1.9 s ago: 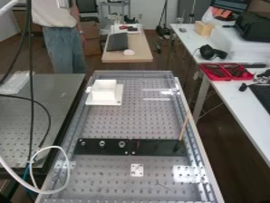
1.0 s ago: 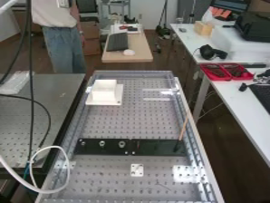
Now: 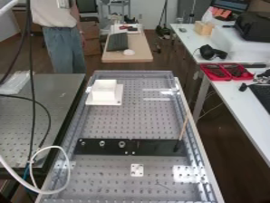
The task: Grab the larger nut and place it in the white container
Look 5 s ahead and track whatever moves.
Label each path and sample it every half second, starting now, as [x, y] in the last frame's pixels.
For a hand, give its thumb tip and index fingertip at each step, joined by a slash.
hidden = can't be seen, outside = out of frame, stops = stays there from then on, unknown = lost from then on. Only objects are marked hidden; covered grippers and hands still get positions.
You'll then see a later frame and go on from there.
five-fingered robot hand: outside outside outside [118, 22]/[151, 32] [100, 71]/[131, 75] [95, 105]/[114, 114] [96, 117]/[110, 125] [98, 125]/[109, 130] [99, 133]/[107, 135] [99, 138]/[107, 139] [99, 141]/[107, 140]
human hand in black glove on the left: outside outside outside outside [45, 3]/[51, 5] [44, 12]/[50, 15] [45, 18]/[52, 21] [47, 23]/[54, 25] [49, 27]/[56, 29] stops

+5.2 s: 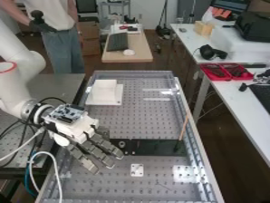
five-fingered robot hand: [99, 141]/[106, 141] [99, 142]/[106, 142] [99, 143]/[106, 142] [100, 144]/[106, 143] [103, 126]/[110, 125] [107, 105]/[115, 103] [111, 80]/[119, 79] [106, 83]/[117, 82] [105, 75]/[124, 72] [112, 51]/[133, 54] [118, 28]/[141, 37]
human hand in black glove on the left: [50, 29]/[57, 31] [50, 29]/[57, 31] [51, 30]/[57, 32] [51, 30]/[58, 32] [54, 20]/[61, 21] [56, 14]/[63, 15] [57, 11]/[63, 11] [55, 11]/[62, 13] [54, 0]/[60, 1] outside outside
bare human hand on the right: [80, 43]/[81, 48] [80, 43]/[81, 48] [80, 43]/[82, 48] [81, 43]/[82, 48] [80, 43]/[82, 47] [79, 43]/[81, 47] [78, 43]/[80, 48] [81, 41]/[84, 45] [100, 37]/[107, 35] outside outside

